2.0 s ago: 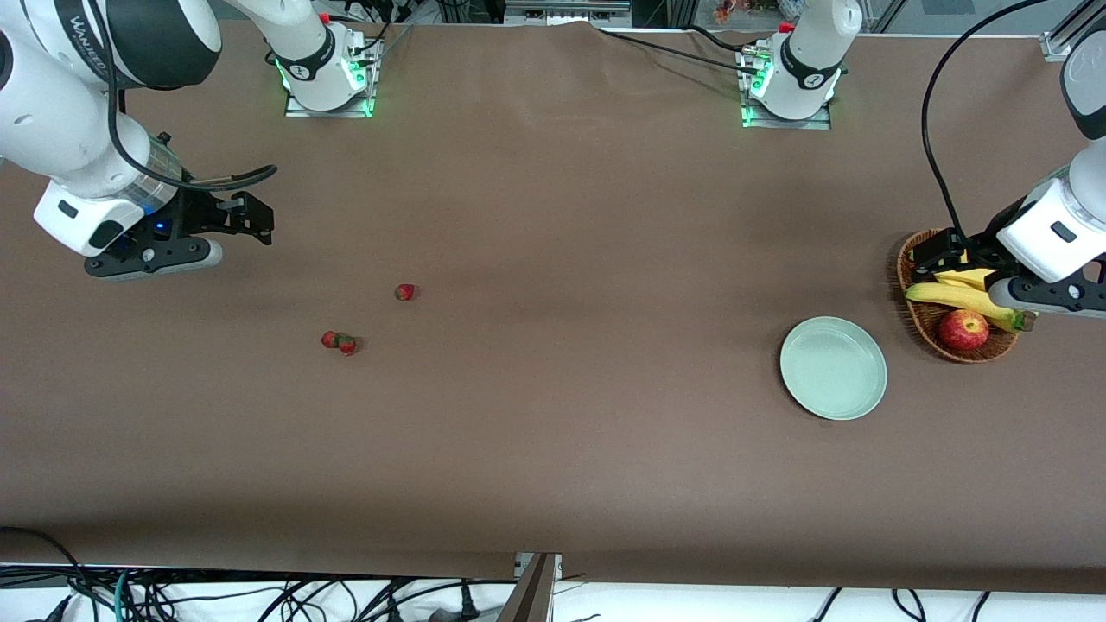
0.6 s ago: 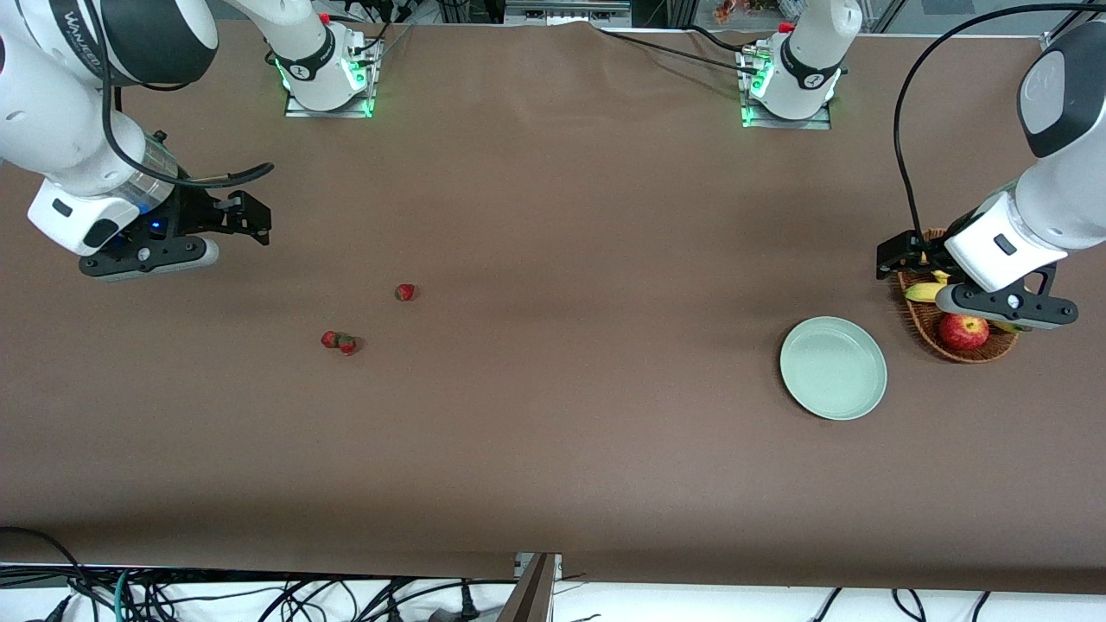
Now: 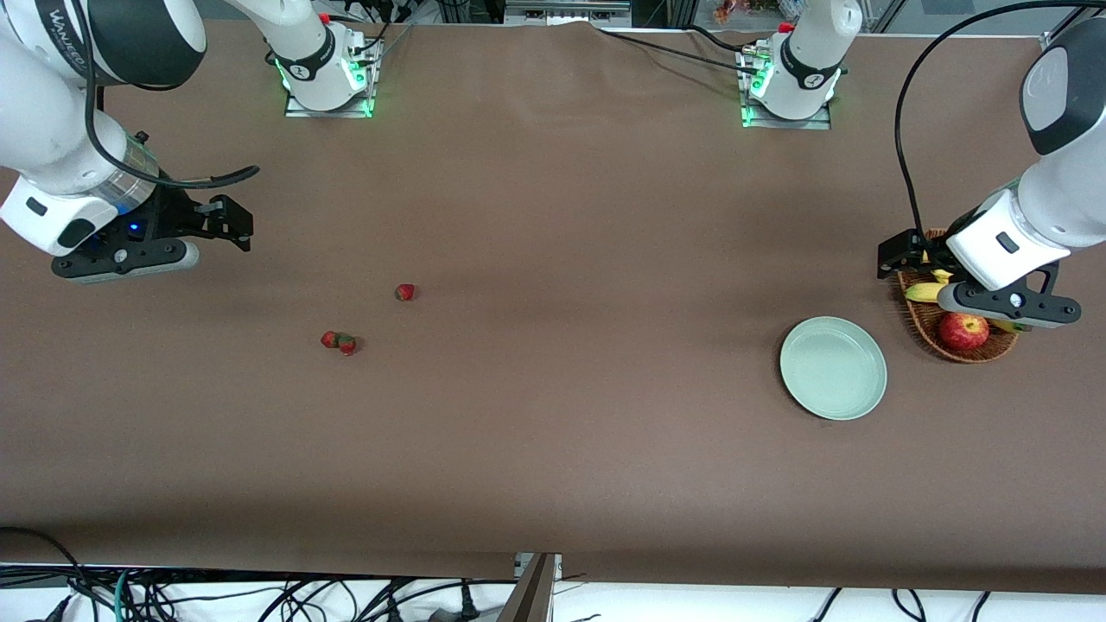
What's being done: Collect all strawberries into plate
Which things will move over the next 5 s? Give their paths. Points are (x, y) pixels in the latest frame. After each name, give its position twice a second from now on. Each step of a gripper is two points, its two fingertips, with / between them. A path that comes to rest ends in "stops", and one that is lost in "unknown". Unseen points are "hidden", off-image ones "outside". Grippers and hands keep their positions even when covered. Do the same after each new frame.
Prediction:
robot's right gripper: (177, 257)/(245, 247) (206, 258)/(271, 245) (238, 271)/(298, 257) (316, 313)/(366, 301) (370, 303)/(414, 301) (386, 301)/(425, 302) (395, 297)/(412, 298) (430, 307)/(445, 308) (558, 320)/(573, 324) (634, 306)/(647, 310) (600, 323)/(638, 334)

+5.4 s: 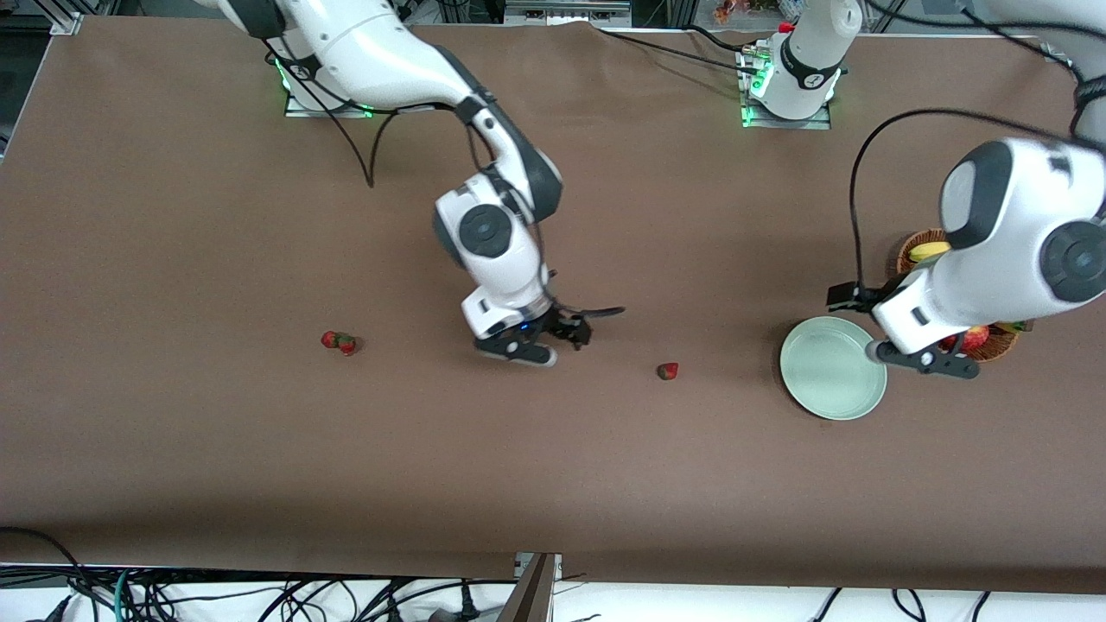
red strawberry: (667, 370) (667, 370) (667, 370) hidden hidden hidden hidden hidden hidden hidden (831, 368)
robot's left gripper: (832, 306)/(888, 317) (746, 358)/(799, 364) (668, 374)/(716, 376) (646, 373)/(680, 377) (664, 382)/(679, 384) (727, 382)/(744, 385) (823, 365)/(840, 371) (814, 368)/(829, 375) (809, 367)/(837, 378) (813, 360)/(860, 379) (823, 335)/(876, 357)
robot's right gripper: (531, 338)/(576, 347) (393, 368)/(441, 366) (326, 367)/(372, 362) (333, 355)/(372, 351) (336, 339)/(369, 337) (336, 336)/(364, 334) (336, 344)/(357, 342) (340, 350)/(356, 349) (334, 362)/(360, 360) (342, 365)/(359, 363) (375, 358)/(389, 357)

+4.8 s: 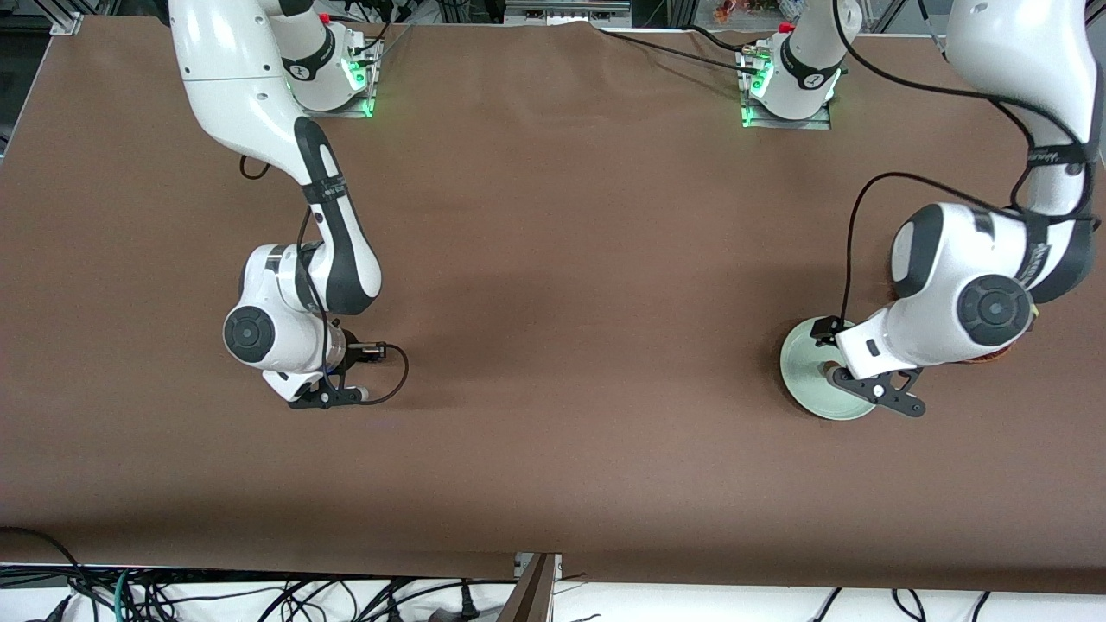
red strawberry: hidden hidden hidden (661, 326) (705, 389) (698, 409) (698, 408) hidden hidden (785, 366) (866, 352)
robot's left gripper: (820, 341)/(871, 363) (819, 334)/(873, 356) (806, 336)/(859, 354) (819, 339)/(872, 355) (815, 338)/(868, 354) (746, 363)/(795, 381) (695, 388)/(739, 405) (681, 398)/(703, 407) (688, 399)/(705, 407) (780, 358)/(798, 368) (856, 347)/(869, 361)
robot's right gripper: (362, 359)/(376, 358) (453, 355)/(467, 357) (588, 351)/(601, 355) (645, 315)/(667, 321) (601, 333)/(632, 343) (480, 347)/(517, 352) (336, 364)/(373, 359) (306, 347)/(341, 342) (321, 341)/(346, 338) (353, 352)/(372, 351) (490, 353)/(509, 357)

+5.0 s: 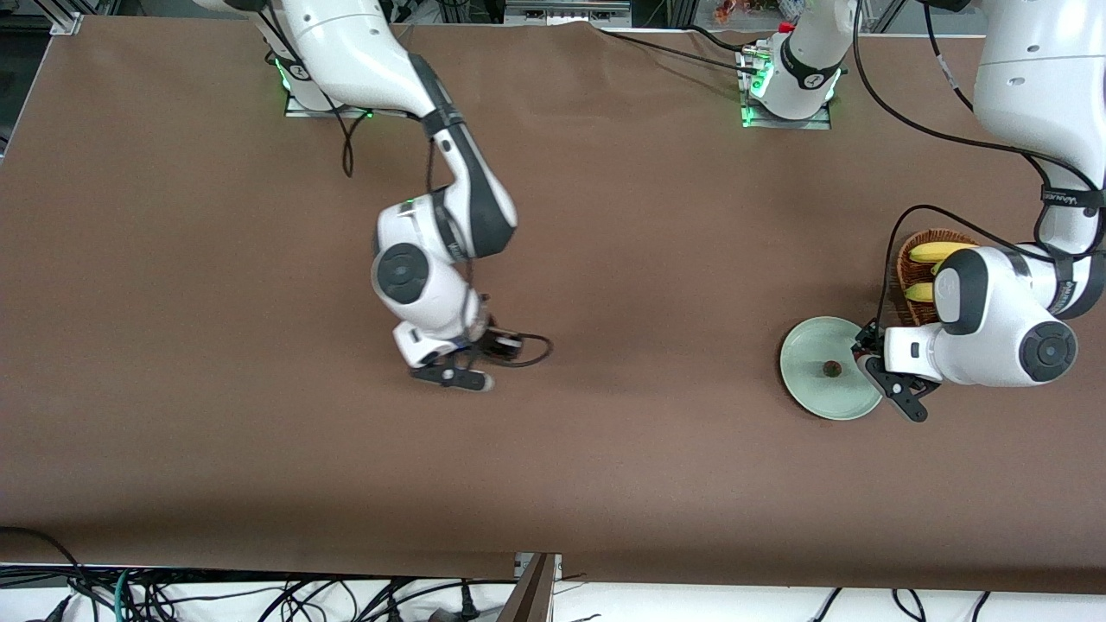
red strawberry: hidden (610, 337) (639, 319) (632, 293) (619, 283) hidden hidden hidden hidden hidden hidden
robot's left gripper: (856, 347)/(869, 361) (846, 341)/(861, 359) (858, 330)/(895, 364) (777, 323)/(823, 340) (659, 300)/(705, 301) (601, 288)/(644, 287) (609, 285)/(635, 286) (646, 289)/(662, 290) (755, 317)/(772, 322) (804, 355)/(818, 366) (797, 356)/(821, 381)
robot's right gripper: (487, 353)/(507, 356) (601, 337)/(619, 342) (624, 320)/(649, 328) (568, 328)/(604, 341) (450, 329)/(493, 334) (313, 287)/(361, 285) (255, 254)/(316, 250) (201, 237)/(264, 231) (171, 212)/(238, 205) (165, 215)/(233, 208) (145, 223)/(217, 218)

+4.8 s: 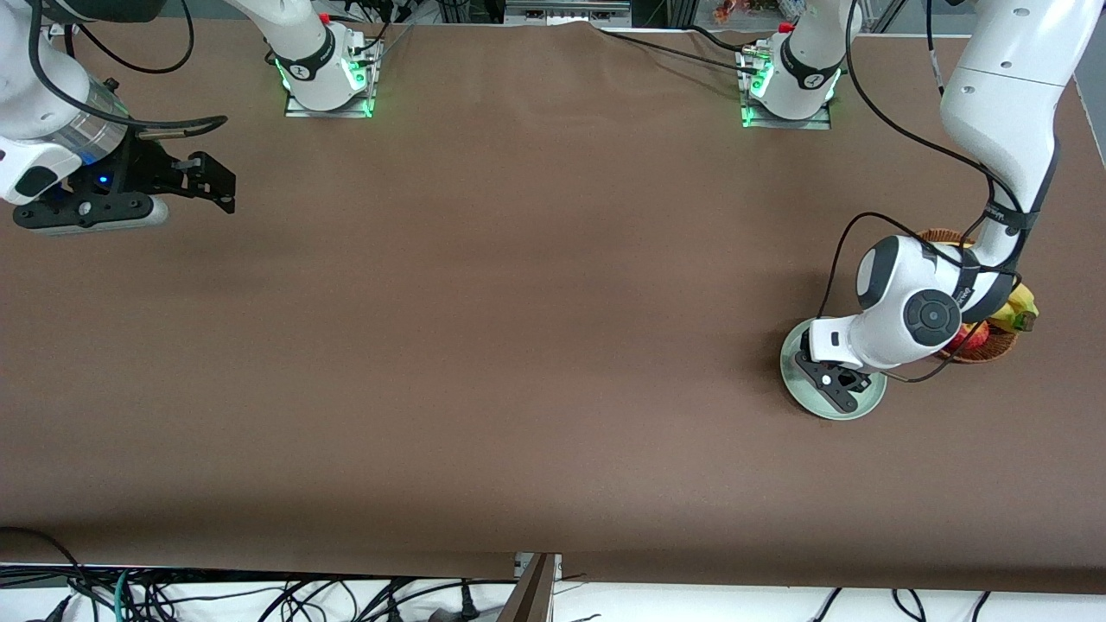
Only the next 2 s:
robot's left gripper: (807, 360)/(820, 374) (806, 349)/(842, 385) (819, 306)/(873, 336) (870, 270)/(941, 282) (914, 248)/(981, 245)
robot's right gripper: (160, 216)/(229, 210) (147, 231)/(218, 228) (148, 230)/(220, 230) (158, 238)/(230, 237) (161, 238)/(233, 236)

